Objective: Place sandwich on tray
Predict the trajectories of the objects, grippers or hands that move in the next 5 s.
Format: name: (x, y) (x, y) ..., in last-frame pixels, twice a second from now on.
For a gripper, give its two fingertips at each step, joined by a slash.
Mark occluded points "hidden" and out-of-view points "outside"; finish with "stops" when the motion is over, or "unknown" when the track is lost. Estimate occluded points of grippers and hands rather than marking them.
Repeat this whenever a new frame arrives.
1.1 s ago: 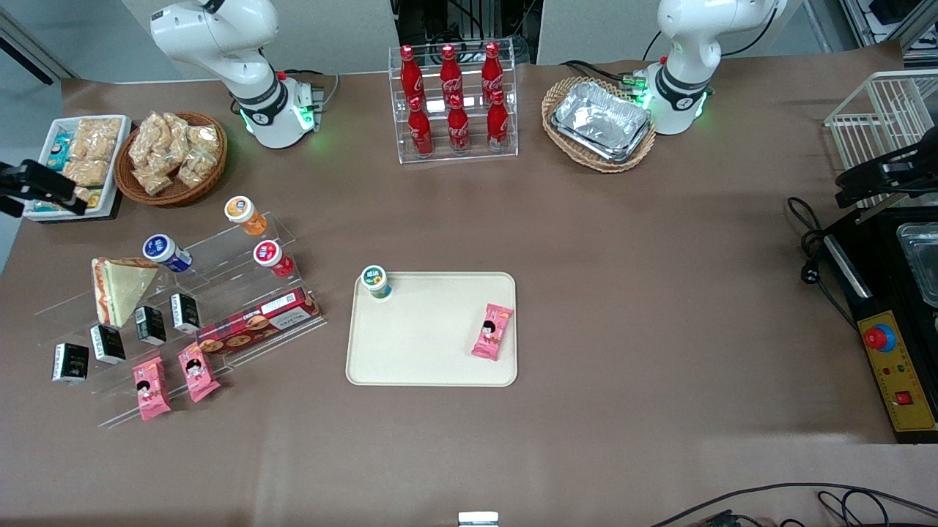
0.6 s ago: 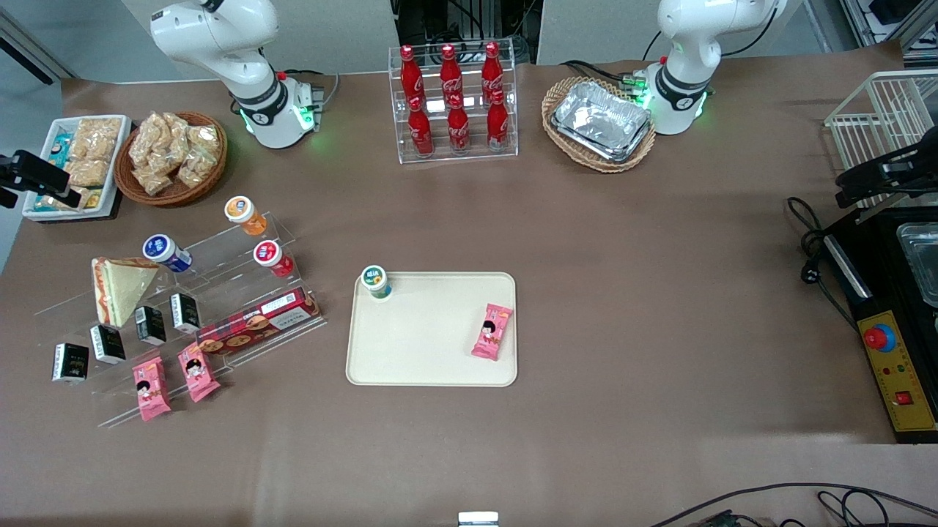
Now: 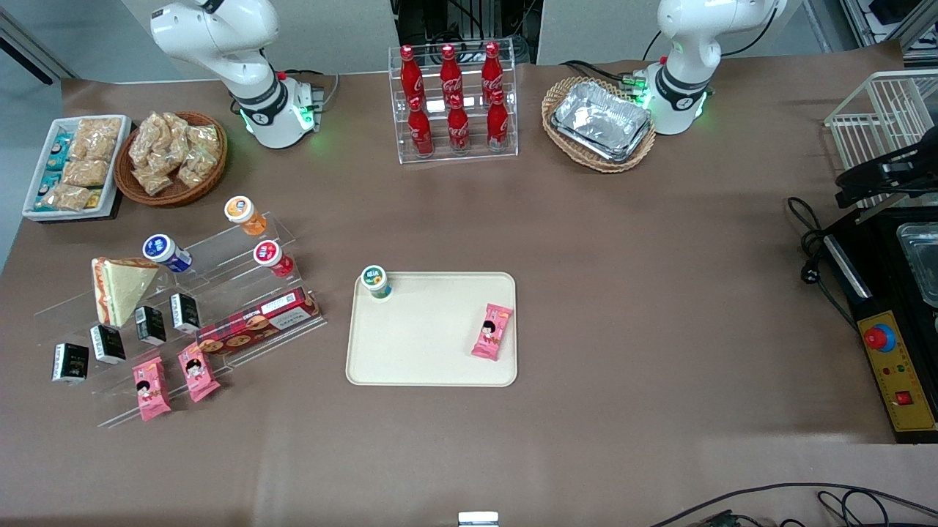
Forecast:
wrapped triangular sandwich: (120, 287) (120, 287) (120, 287) (120, 287) (120, 287) (119, 288) (102, 283) (63, 255) (201, 253) (329, 279) (374, 303)
left gripper: outside outside outside (112, 261)/(106, 254) (136, 267)/(130, 259) (130, 272)/(126, 263) (105, 265)/(102, 257) (63, 233)/(60, 225) (204, 236)/(201, 229) (338, 271)/(341, 263) (380, 301)/(384, 292)

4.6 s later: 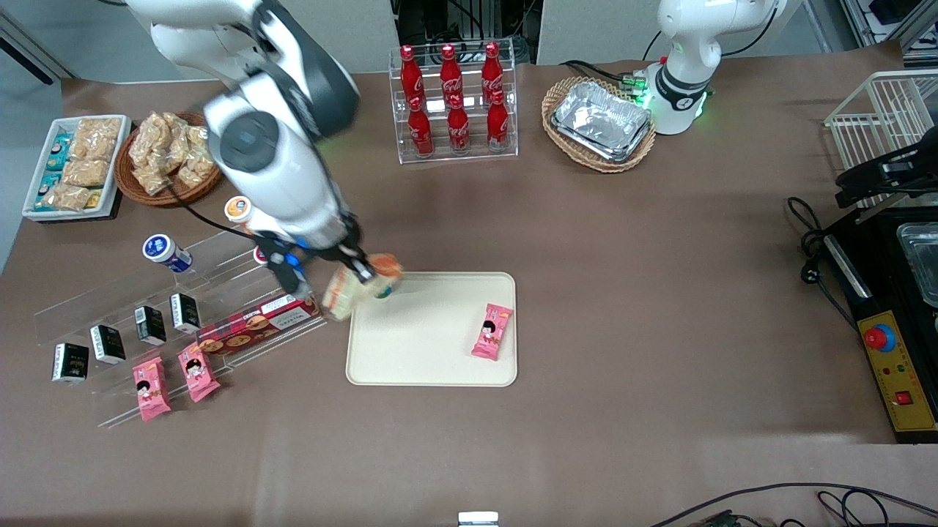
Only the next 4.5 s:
wrapped triangular sandwich: (356, 284) (378, 308) (400, 331) (418, 351) (413, 357) stops
left gripper: (366, 278)/(371, 271) (383, 308)/(388, 298) (400, 337)/(404, 324) (415, 362)/(418, 347) (412, 371)/(415, 353) (407, 387)/(409, 365) (376, 378)/(376, 357) (304, 351)/(301, 334) (194, 302)/(189, 286) (104, 276)/(100, 257)

